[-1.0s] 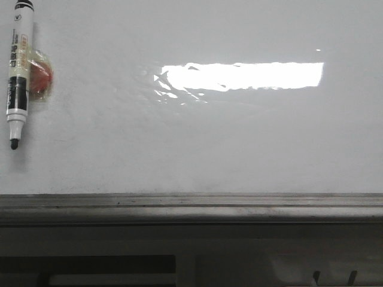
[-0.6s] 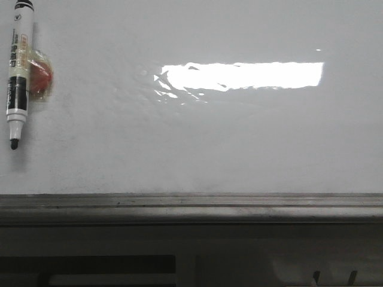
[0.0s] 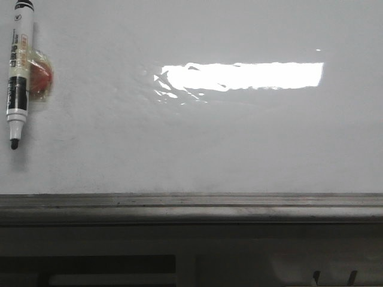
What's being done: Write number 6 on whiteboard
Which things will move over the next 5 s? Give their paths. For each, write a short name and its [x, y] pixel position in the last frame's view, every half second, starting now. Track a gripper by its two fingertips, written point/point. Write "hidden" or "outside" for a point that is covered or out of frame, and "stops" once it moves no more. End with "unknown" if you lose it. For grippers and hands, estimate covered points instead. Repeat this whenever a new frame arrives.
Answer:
whiteboard marker with taped red magnet: [23, 72] [23, 72] [23, 72] [23, 72] [23, 72] [23, 72] [23, 72] [23, 72] [23, 72] [31, 71] [47, 68]
left gripper: outside outside outside outside outside outside outside outside outside [44, 108]/[27, 106] [55, 110]/[44, 101]

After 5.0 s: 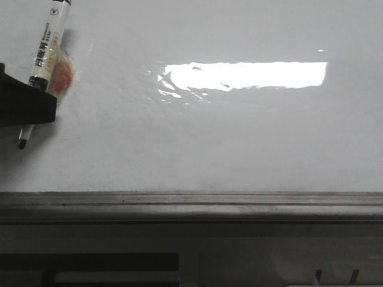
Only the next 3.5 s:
whiteboard marker with taped red magnet: [47, 68] [60, 67] [104, 58] [108, 58] [106, 53] [106, 55] [106, 57] [106, 59]
left gripper: [55, 109]/[44, 100] [60, 115]/[50, 102] [90, 119]/[79, 96] [93, 121]/[82, 97] [94, 116]/[83, 92] [95, 118]/[84, 93] [96, 120]/[85, 93] [97, 121]/[86, 94]
right gripper: outside outside outside [190, 32]/[230, 31] [78, 43]/[132, 37] [87, 36]/[129, 34] [95, 29]/[126, 30] [101, 25]/[124, 27]

